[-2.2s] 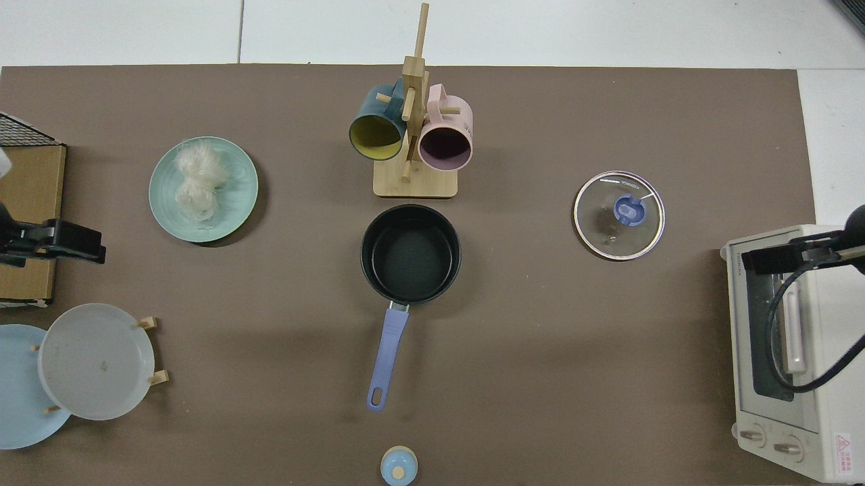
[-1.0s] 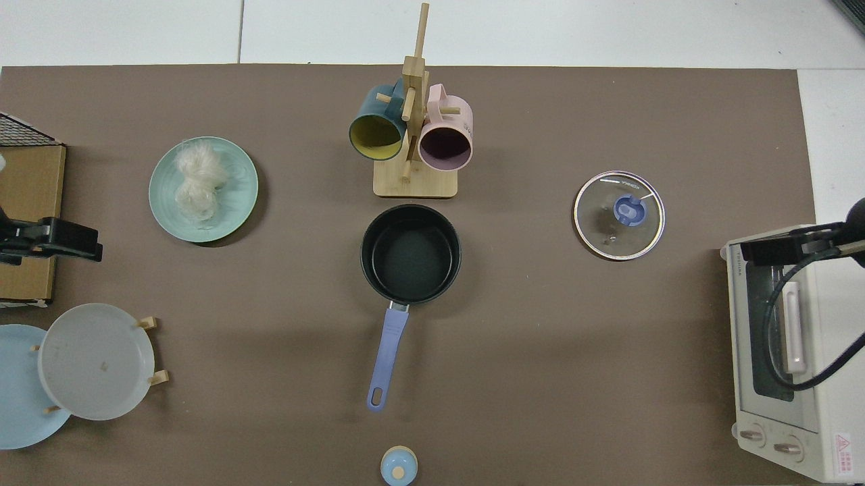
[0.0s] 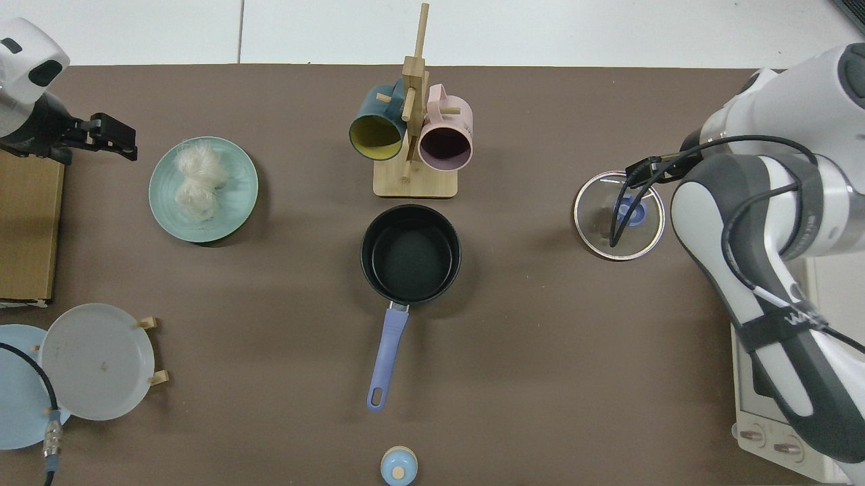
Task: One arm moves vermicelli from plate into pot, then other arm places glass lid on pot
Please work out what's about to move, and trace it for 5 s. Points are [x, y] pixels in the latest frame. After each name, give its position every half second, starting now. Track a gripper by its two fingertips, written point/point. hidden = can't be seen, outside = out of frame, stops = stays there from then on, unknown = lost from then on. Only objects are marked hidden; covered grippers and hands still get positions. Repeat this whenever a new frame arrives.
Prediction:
white vermicelli bundle: [200, 180] [200, 180] [200, 180] [200, 180] [199, 181] [153, 193] [193, 208] [337, 237] [409, 251] [408, 258] [410, 259]
glass lid with blue knob: [619, 215] [619, 215] [618, 215] [621, 207] [627, 195] [650, 190] [670, 203] [666, 205] [657, 208] [656, 213] [643, 219]
robot's left gripper: [132, 154]/[71, 159] [201, 174]/[150, 178] [223, 179]/[175, 181] [226, 189]/[181, 190] [214, 190]/[193, 191] [172, 203]/[146, 204] [212, 219]/[182, 220] [348, 231]/[320, 236] [418, 241]/[393, 247] [434, 254]/[411, 259] [420, 249]/[398, 253]
robot's right gripper: [691, 176]/[635, 183] [660, 202]/[611, 208] [652, 217]/[606, 223] [640, 217]/[615, 222] [645, 201]/[623, 205] [667, 197]/[643, 203] [690, 210]/[664, 216] [687, 212]/[661, 218] [676, 214]/[650, 221] [676, 219]/[650, 225] [665, 226]/[639, 231]

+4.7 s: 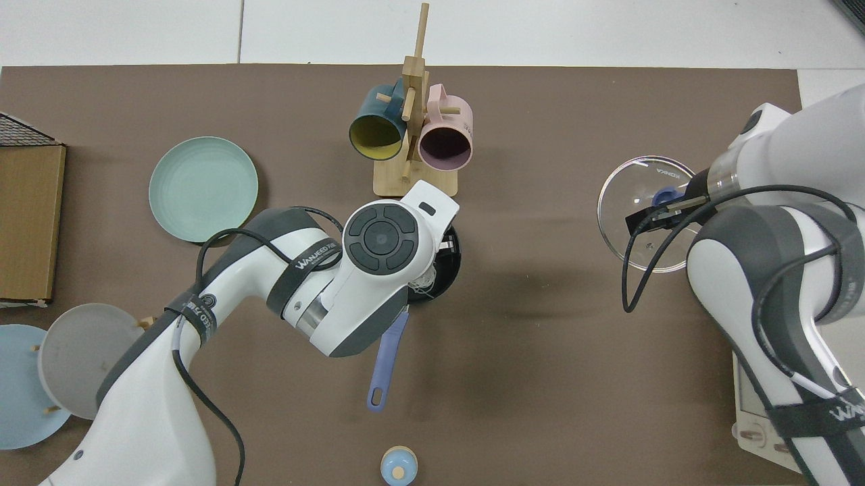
glass lid with blue knob: [655, 215] [635, 223] [633, 229] [628, 229] [613, 231] [580, 232] [534, 240] [474, 255] hidden hidden hidden
robot's left gripper: [427, 252]/[405, 256] [422, 248]/[400, 252] [437, 266]/[415, 269] [429, 267]/[409, 270] [446, 264]/[398, 272] [430, 238]/[375, 250] [310, 212]/[245, 212] [125, 240]/[50, 239] [105, 259]/[34, 258] stops
robot's right gripper: [675, 221]/[649, 227] [654, 230]/[629, 235] [653, 236]/[627, 241] [647, 237]/[622, 242] [636, 240]/[611, 244] [593, 239]/[569, 243] [552, 248]/[528, 249] [489, 263]/[464, 262] [430, 268]/[405, 265] [424, 260]/[400, 257] [424, 255]/[401, 252]

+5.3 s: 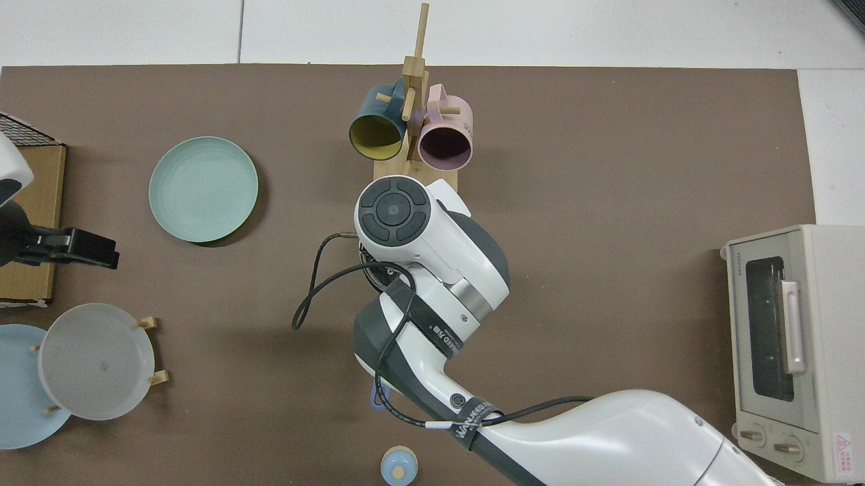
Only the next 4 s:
robot's right gripper: [423, 257]/[400, 254] [423, 261]/[400, 257] [425, 262]/[399, 258] [436, 262]/[385, 253] [438, 262]/[387, 254] [446, 251]/[392, 245] [486, 224]/[424, 218] [615, 206]/[551, 204] [738, 217]/[668, 222]

